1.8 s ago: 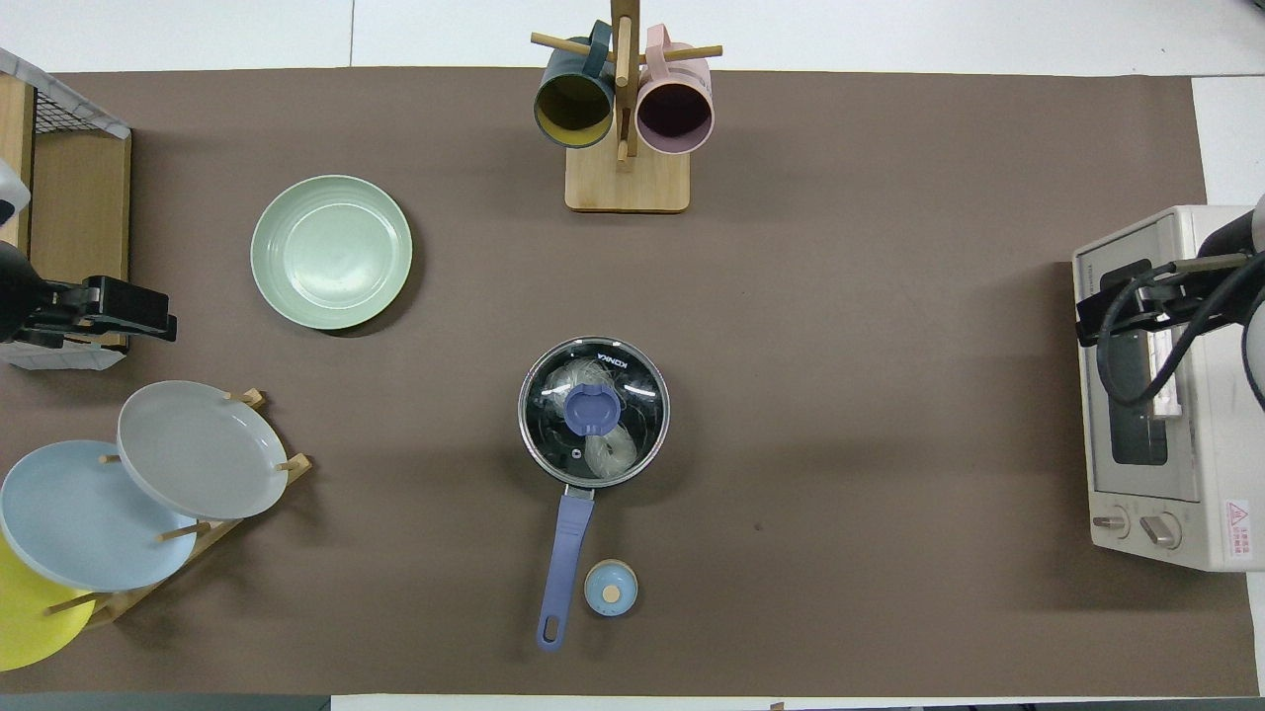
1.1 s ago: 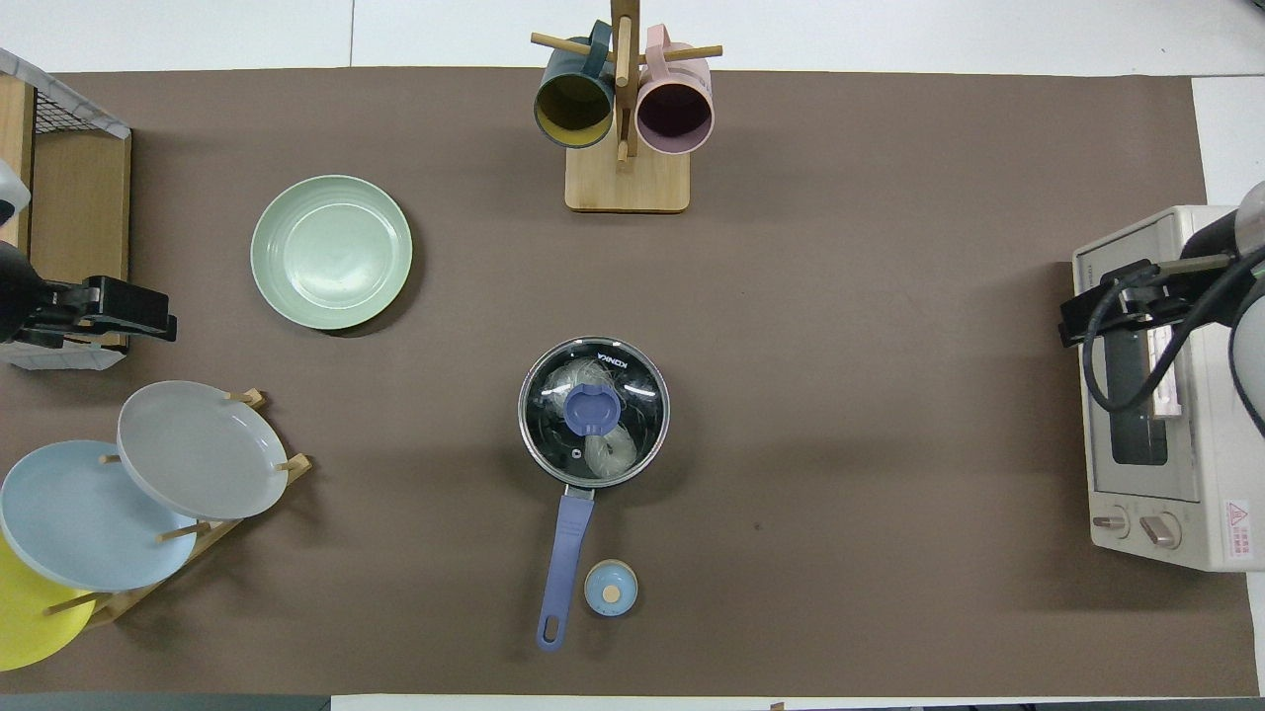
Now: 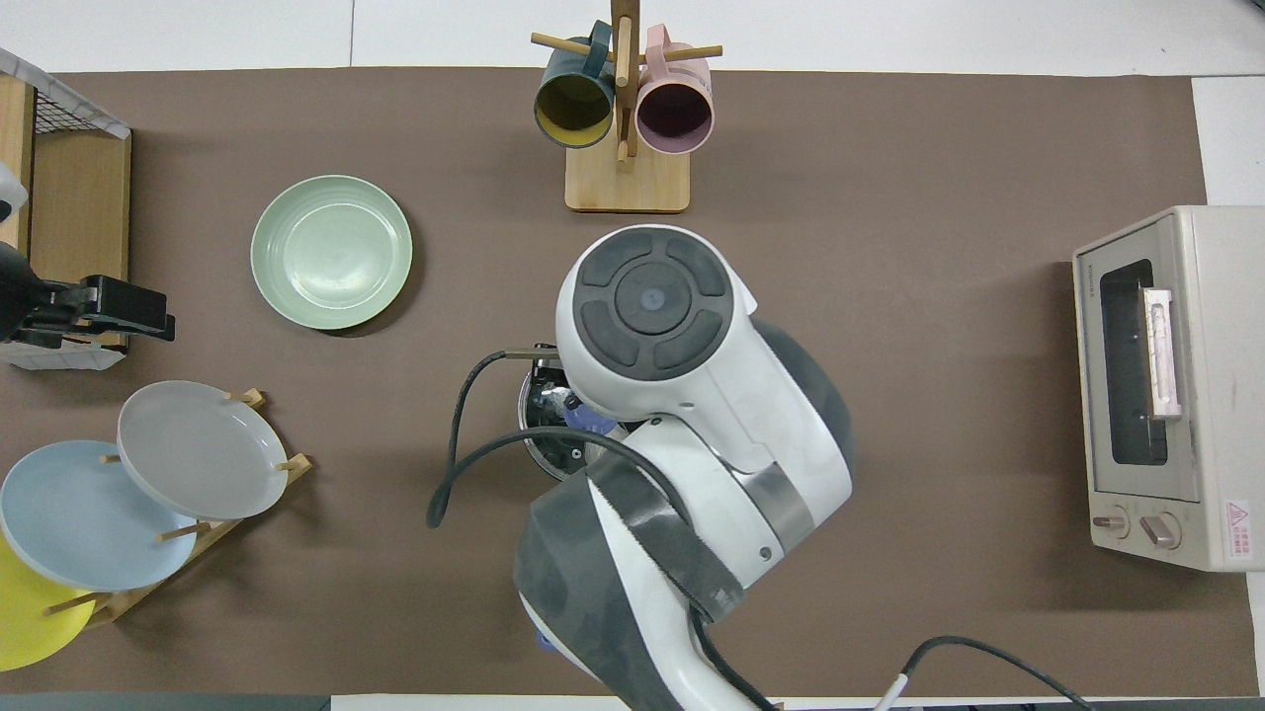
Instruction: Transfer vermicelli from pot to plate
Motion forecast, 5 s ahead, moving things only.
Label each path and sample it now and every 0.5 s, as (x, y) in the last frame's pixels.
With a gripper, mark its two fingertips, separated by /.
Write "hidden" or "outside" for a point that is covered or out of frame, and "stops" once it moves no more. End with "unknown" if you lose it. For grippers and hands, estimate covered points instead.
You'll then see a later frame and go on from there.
glass lid with blue knob: (593, 411) (593, 411) (593, 411) (593, 411) (593, 411) (593, 411) (593, 411) (593, 411) (655, 373) (730, 327) (805, 281)
robot's left gripper: (160, 326)/(53, 333) (158, 316)/(51, 324) (157, 313)/(50, 320) (158, 312)/(50, 320) (159, 311)/(52, 319) (159, 311)/(52, 319) (159, 311)/(52, 319) (160, 311)/(52, 319) (160, 308)/(52, 316) (162, 308)/(54, 315) (327, 325)/(223, 331)
robot's right gripper: (669, 383)/(577, 376) (640, 394)/(552, 387) (648, 402)/(567, 397) (633, 424)/(552, 422) (637, 421)/(556, 422) (633, 415)/(558, 416) (631, 414)/(565, 416) (623, 413)/(566, 415) (622, 403)/(564, 406) (692, 345)/(633, 354) (846, 271)/(790, 287)

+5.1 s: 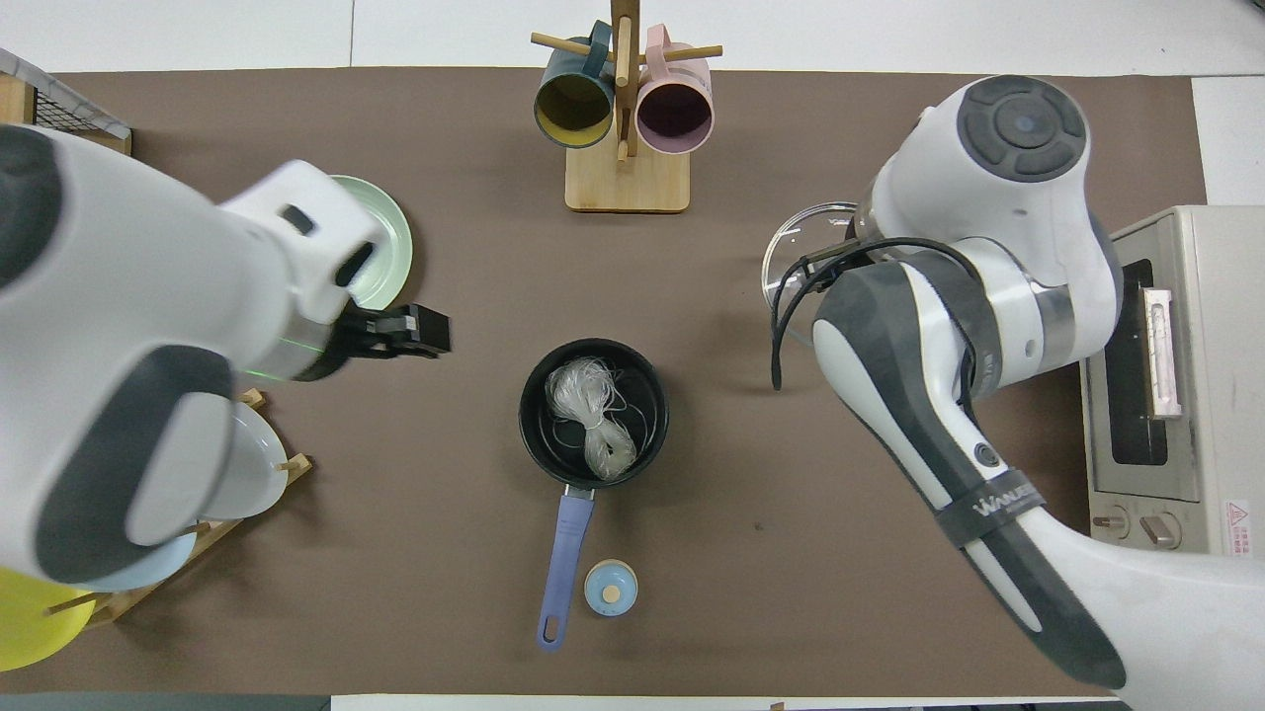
glass lid with blue knob: (836, 275) (884, 284) (891, 294) stops
white vermicelli bundle: (593, 417) (593, 417) (593, 417) (590, 411) (588, 406) (495, 358) (338, 266) (326, 256) stops
robot's left gripper: (395, 335)/(293, 343) (613, 414)/(535, 415) (628, 420)/(554, 419) (627, 421)/(570, 420) (599, 403)/(580, 403) (508, 356)/(486, 357) (291, 250)/(271, 251) (330, 249)/(313, 250) (313, 252)/(296, 251) (322, 244)/(304, 243) (290, 213)/(214, 215)
robot's right gripper: (869, 266)/(813, 283) (922, 273)/(870, 289) (934, 281)/(883, 296) (935, 282)/(877, 299) (954, 270)/(881, 291) (1002, 283)/(919, 305) (1078, 327)/(982, 346) (1140, 357)/(1037, 371) (1208, 352)/(1101, 358) (1204, 350)/(1096, 356) (1206, 336)/(1096, 344)

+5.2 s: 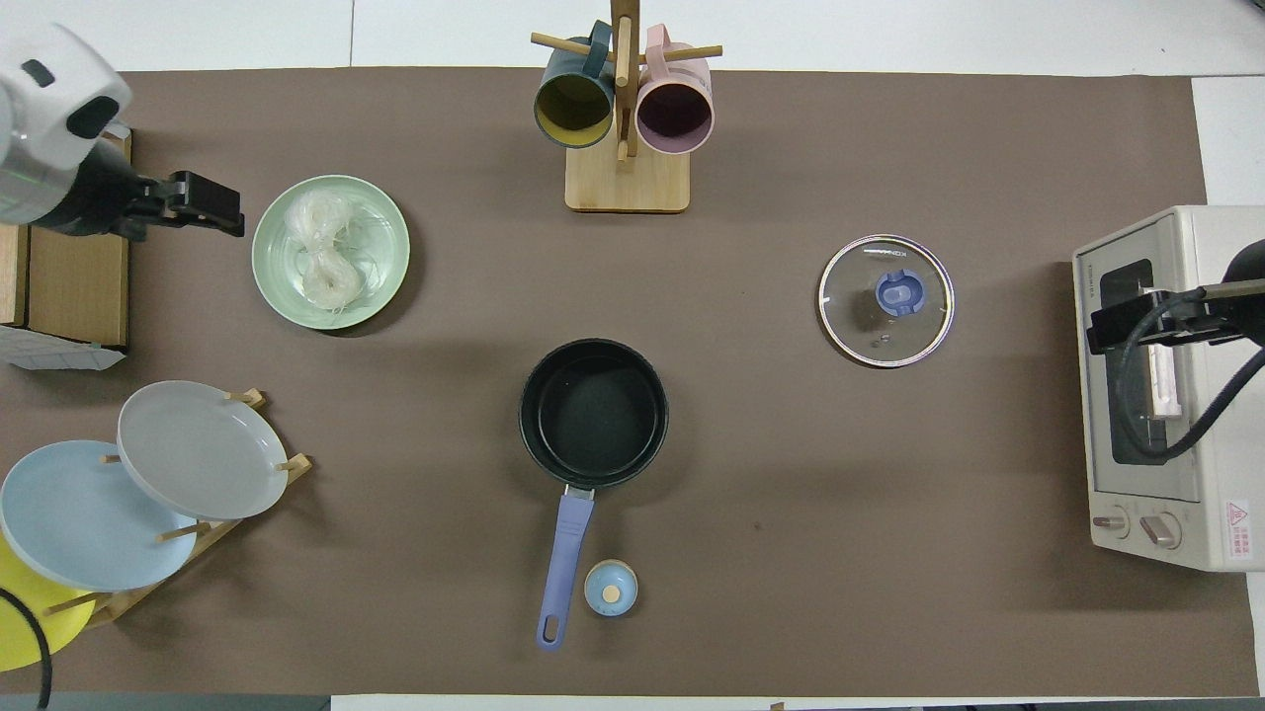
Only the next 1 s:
robot's left gripper: (233, 222)/(140, 227) (182, 319)/(75, 329) (192, 335)/(82, 343)

